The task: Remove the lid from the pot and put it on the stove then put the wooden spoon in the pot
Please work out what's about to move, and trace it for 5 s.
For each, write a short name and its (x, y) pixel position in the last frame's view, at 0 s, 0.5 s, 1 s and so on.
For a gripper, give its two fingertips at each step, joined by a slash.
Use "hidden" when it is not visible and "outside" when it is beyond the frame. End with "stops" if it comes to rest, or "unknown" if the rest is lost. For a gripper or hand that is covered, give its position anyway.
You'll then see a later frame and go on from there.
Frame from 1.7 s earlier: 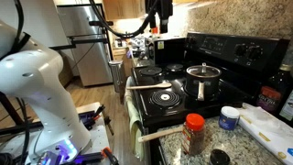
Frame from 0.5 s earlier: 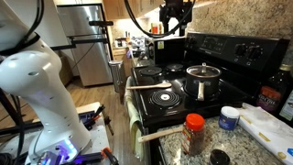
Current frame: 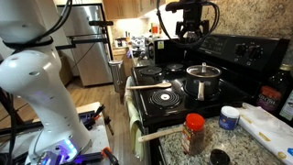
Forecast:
glass pot lid: (204, 71) (204, 71) (204, 71) (204, 71) (204, 71) (206, 71) (205, 71) (202, 68) (198, 63) (187, 61) (184, 63)
gripper: (198, 47)/(182, 45) (208, 54)/(191, 52) (208, 57)/(192, 55) (213, 65)/(196, 62) (217, 68)/(202, 65) (211, 67)/(204, 66) (208, 67)/(205, 66) (205, 63)/(201, 63) (202, 57)/(198, 57) (189, 57)/(185, 56) (187, 59)/(184, 58)

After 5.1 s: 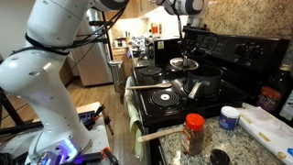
glass pot lid: (184, 64) (173, 68) (173, 72) (173, 75) (173, 78) stops
gripper: (186, 60)/(183, 59) (174, 64)/(171, 64) (170, 72)/(168, 72) (174, 74)/(171, 74) (178, 67)/(170, 67) (181, 60)/(169, 60) (182, 62)/(171, 63) (189, 64)/(176, 66) (185, 65)/(173, 66) (184, 67)/(171, 67) (176, 73)/(164, 72)

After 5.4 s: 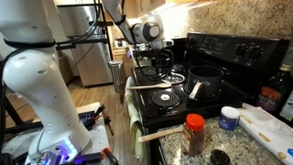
wooden spoon: (151, 86) (151, 86) (151, 86) (151, 86) (151, 86) (151, 86) (151, 86) (152, 83) (154, 80) (158, 70) (163, 57)
gripper: (168, 75)/(158, 73) (162, 78)/(152, 76) (161, 77)/(152, 75) (159, 78)/(152, 75) (150, 89)/(147, 82) (146, 92)/(143, 85) (146, 90)/(144, 86) (147, 86)/(146, 85) (148, 81)/(147, 79) (155, 73)/(154, 72) (158, 60)/(157, 60)

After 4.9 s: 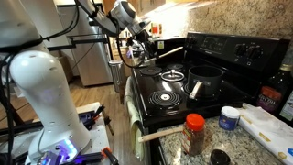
wooden spoon: (163, 55) (162, 60) (157, 61) (165, 51) (172, 42) (175, 45) (177, 47) (181, 51) (183, 57) stops
gripper: (158, 58)/(157, 58) (155, 63)/(155, 62) (148, 61)/(148, 60) (149, 56)/(148, 55) (161, 40)/(162, 39) (165, 44)/(166, 43) (167, 44)/(168, 42) (172, 48)/(174, 46) (174, 54)/(176, 52) (175, 53)/(177, 51) (178, 52)/(179, 50)

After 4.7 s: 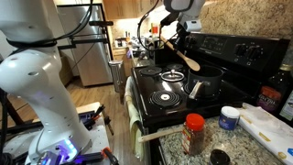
wooden spoon: (182, 55) (185, 55) (189, 54) (193, 60) (195, 69) (197, 72) stops
gripper: (175, 53)/(177, 50) (178, 52)/(179, 50) (182, 51)/(183, 49) (187, 56)/(189, 54) (184, 65)/(188, 61) (185, 60)/(193, 52) (172, 57)/(176, 50) (149, 55)/(153, 48) (136, 54)/(141, 45) (140, 57)/(141, 51) (146, 61)/(139, 57)

